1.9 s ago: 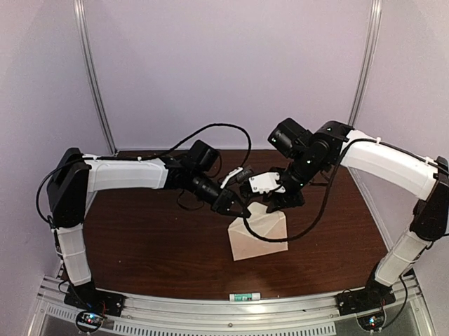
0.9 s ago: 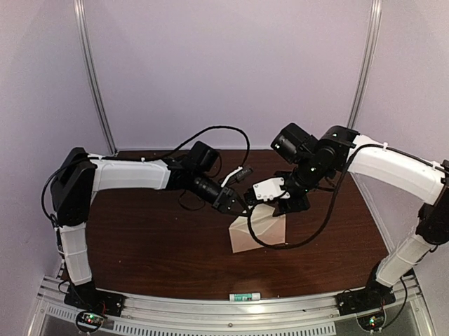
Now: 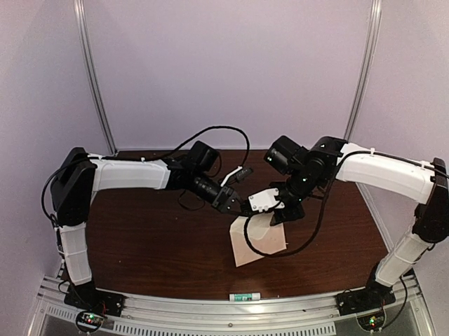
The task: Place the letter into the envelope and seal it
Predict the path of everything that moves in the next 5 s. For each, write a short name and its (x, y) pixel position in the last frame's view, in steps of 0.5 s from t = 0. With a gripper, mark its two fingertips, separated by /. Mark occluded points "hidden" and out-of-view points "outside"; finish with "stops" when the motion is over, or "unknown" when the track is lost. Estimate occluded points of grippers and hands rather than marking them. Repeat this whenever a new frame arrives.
robot's left gripper: (250, 215)/(250, 215) (250, 212)/(250, 212) (245, 220)/(245, 220) (246, 221)/(246, 221) (246, 220)/(247, 220) (248, 219)/(248, 219) (248, 219)/(248, 219) (247, 219)/(247, 219) (247, 219)/(247, 219) (246, 222)/(246, 222) (245, 223)/(245, 223)
robot's right gripper: (272, 225)/(268, 212) (270, 227)/(265, 214) (264, 232)/(259, 216) (270, 218)/(269, 204) (271, 221)/(269, 209) (270, 224)/(269, 212) (271, 227)/(269, 216) (270, 229)/(269, 219) (268, 221)/(268, 217) (268, 218)/(268, 218) (267, 222)/(267, 222)

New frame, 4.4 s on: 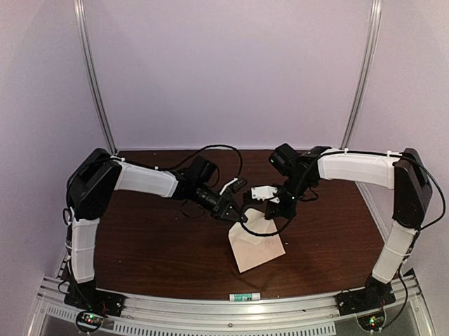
peach paper envelope: (255, 242) (255, 243) (254, 244) (254, 246) (254, 247) (253, 246) (253, 247) (253, 250) stops
folded cream letter: (255, 242) (255, 243) (254, 245) (254, 247) (254, 248) (253, 248) (253, 248) (253, 251) stops
robot's left gripper: (246, 221)/(246, 221) (245, 223)/(245, 223) (244, 224)/(244, 224) (244, 224)/(244, 224) (244, 225)/(244, 225) (243, 226)/(243, 226) (243, 225)/(243, 225) (243, 226)/(243, 226) (239, 237)/(241, 236) (244, 234)/(244, 234) (245, 233)/(245, 233)
robot's right gripper: (267, 218)/(267, 218) (268, 220)/(268, 220) (267, 226)/(267, 225) (268, 228)/(268, 228) (269, 231)/(269, 231) (271, 229)/(270, 223) (261, 237)/(256, 218) (259, 249)/(255, 231) (264, 242)/(260, 224) (265, 245)/(261, 228) (268, 250)/(263, 234)

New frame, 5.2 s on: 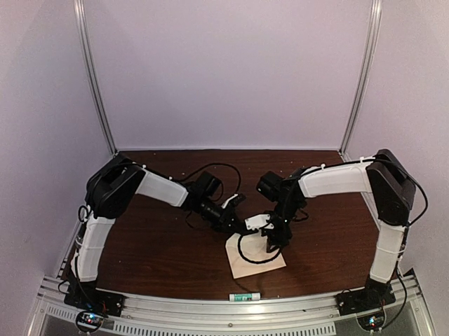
peach paper envelope: (255, 251) (248, 252) (249, 252) (251, 246) (241, 237) (226, 237) stops
folded cream letter: (255, 253) (248, 253) (249, 253) (251, 247) (241, 238) (227, 237) (227, 237) (227, 237) hidden (227, 237) (227, 237)
robot's left gripper: (245, 233)/(245, 233) (245, 233)/(245, 233) (244, 232)/(244, 232) (244, 232)/(244, 232) (231, 210)/(231, 210) (198, 210)/(209, 207) (188, 157)/(208, 171) (241, 253)/(242, 272) (237, 270)/(237, 288) (237, 281)/(237, 296) (244, 282)/(241, 297)
robot's right gripper: (269, 252)/(264, 236) (269, 257)/(264, 242) (269, 256)/(266, 241) (269, 226)/(270, 204) (288, 186)/(299, 170) (291, 187)/(303, 171) (311, 161)/(330, 150) (312, 177)/(322, 167) (309, 186)/(318, 178) stops

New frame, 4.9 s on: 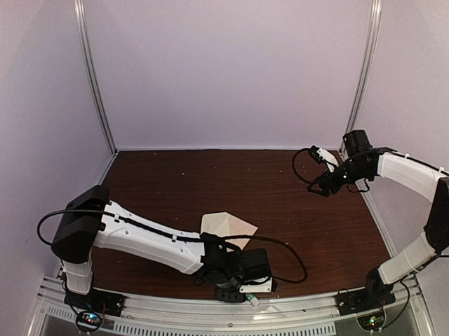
green and white glue stick: (247, 295) hidden (247, 250) (257, 235) (258, 226) (261, 225) (262, 226) (262, 227) (262, 227) (265, 221) (261, 222)
small white glue cap: (255, 302) hidden (257, 248) (266, 228) (266, 218) (267, 215) (267, 215) (268, 216) (267, 216) (273, 203) (287, 204)
robot's left gripper: (240, 282)/(238, 296) (248, 288)/(247, 293) (241, 256)/(241, 260) (252, 231)/(254, 235) (251, 228)/(253, 231) (255, 225)/(257, 228) (255, 220)/(262, 230) (261, 224)/(265, 230) (263, 224)/(267, 230) stops
robot's right gripper: (308, 189)/(316, 181) (308, 189)/(316, 181) (302, 185)/(307, 177) (277, 210)/(275, 201) (276, 220)/(271, 212) (269, 219)/(266, 214) (268, 219)/(267, 216) (268, 219)/(267, 216) (268, 220)/(266, 217) (269, 220)/(267, 218) (294, 187)/(292, 183)

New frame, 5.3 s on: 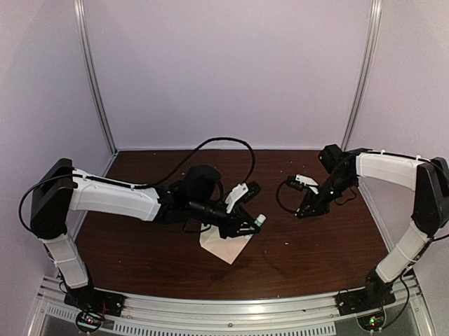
green and white glue stick: (255, 227) (246, 209) (246, 206) (249, 178) (249, 146) (251, 145) (253, 148) (253, 148) (254, 152) (252, 154) (248, 151)
robot's left gripper: (257, 226)/(259, 230) (248, 207)/(250, 211) (247, 204)/(249, 208) (250, 173)/(254, 176) (250, 139)/(253, 141) (254, 144)/(257, 145) (255, 145)/(258, 146) (255, 146)/(258, 147) (255, 151)/(261, 154) (256, 153)/(259, 154) (249, 145)/(251, 147)
robot's right gripper: (298, 216)/(298, 213) (300, 217)/(301, 214) (299, 217)/(304, 209) (292, 172)/(296, 164) (258, 170)/(259, 161) (254, 162)/(253, 155) (254, 161)/(253, 156) (250, 163)/(249, 161) (251, 169)/(250, 166) (250, 171)/(249, 169) (259, 168)/(260, 161)

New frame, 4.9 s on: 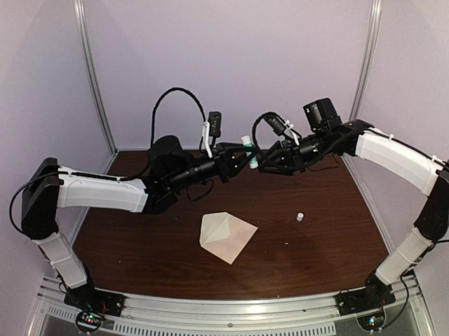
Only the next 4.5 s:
green and white glue stick: (250, 152) (241, 146) (233, 139) (232, 140) (232, 140) (234, 140) (237, 142) (230, 140) (223, 136) (225, 136)
robot's left gripper: (254, 147)/(256, 149) (236, 136)/(239, 135) (234, 135)/(237, 134) (234, 135)/(237, 134) (234, 136)/(237, 135) (234, 136)/(236, 135) (245, 144)/(247, 145) (229, 134)/(232, 134) (224, 131)/(226, 130) (225, 131)/(228, 130)
robot's right gripper: (259, 170)/(257, 164) (241, 164)/(247, 154) (239, 158)/(245, 149) (236, 160)/(240, 154) (236, 158)/(239, 152) (236, 158)/(238, 153) (247, 167)/(245, 167) (255, 137)/(256, 134) (240, 158)/(245, 150) (231, 156)/(237, 148)

